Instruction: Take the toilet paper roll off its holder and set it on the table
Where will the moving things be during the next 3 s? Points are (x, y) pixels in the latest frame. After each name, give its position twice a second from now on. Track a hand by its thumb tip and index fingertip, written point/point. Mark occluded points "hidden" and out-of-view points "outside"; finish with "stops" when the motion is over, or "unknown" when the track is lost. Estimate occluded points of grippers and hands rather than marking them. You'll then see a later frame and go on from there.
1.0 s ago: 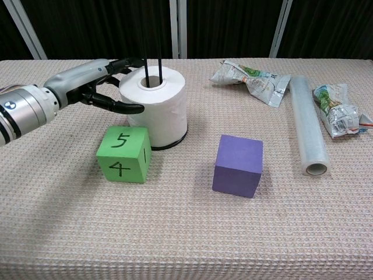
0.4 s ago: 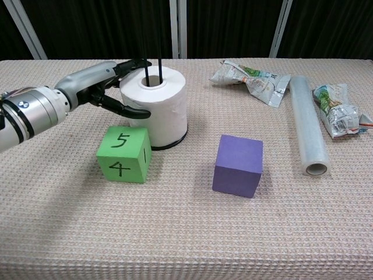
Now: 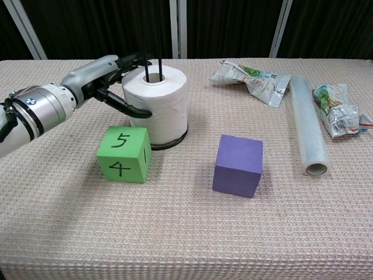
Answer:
white toilet paper roll: (156, 104) (152, 96) (142, 17) hidden (29, 44) (55, 94) (51, 103)
five-fingered robot hand: (150, 114)/(152, 57) (148, 100)/(144, 45) (129, 6)/(124, 0) outside (10, 42)/(8, 7) (43, 94)/(40, 33) outside

